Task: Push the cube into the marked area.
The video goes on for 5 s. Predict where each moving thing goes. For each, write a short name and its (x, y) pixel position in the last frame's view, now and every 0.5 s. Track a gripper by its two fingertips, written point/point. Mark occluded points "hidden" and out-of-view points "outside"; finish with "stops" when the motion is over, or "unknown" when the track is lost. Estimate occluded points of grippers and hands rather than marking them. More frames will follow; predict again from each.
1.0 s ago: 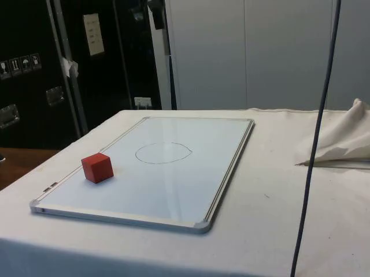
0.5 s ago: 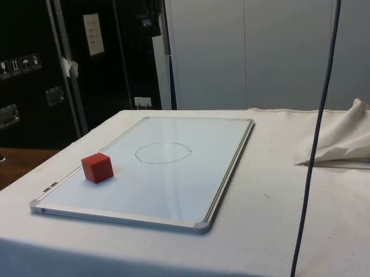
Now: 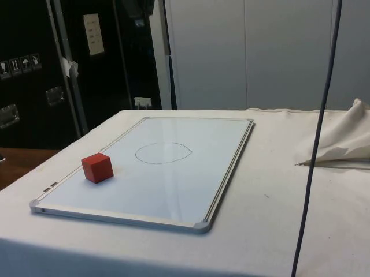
red cube: (97, 168) (97, 168) (97, 168) (97, 168) (97, 168) (97, 168) (97, 168) (97, 168) (97, 168) (100, 167) (111, 163)
black robot gripper: (146, 28)/(148, 27) (135, 38)/(136, 37) (118, 73)/(120, 72) (100, 104)/(102, 102) (83, 128)/(85, 126) (67, 151)/(70, 148) (57, 177)/(60, 175) (68, 189)/(70, 186) (73, 179)/(75, 177) (80, 171)/(82, 169) (93, 167)/(96, 164)

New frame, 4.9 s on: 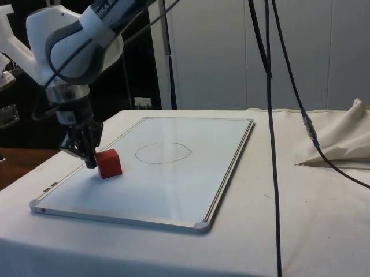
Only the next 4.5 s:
red cube: (109, 163) (120, 161) (132, 162) (142, 156) (152, 151) (157, 147) (161, 145) (163, 143) stops
black robot gripper: (91, 167)/(93, 165) (104, 163)/(106, 161) (117, 169)/(120, 167) (130, 165)/(132, 163) (142, 161)/(145, 159) (145, 155)/(148, 153) (142, 147)/(144, 145) (138, 139)/(140, 137) (132, 132)/(135, 130) (128, 126)/(130, 124)

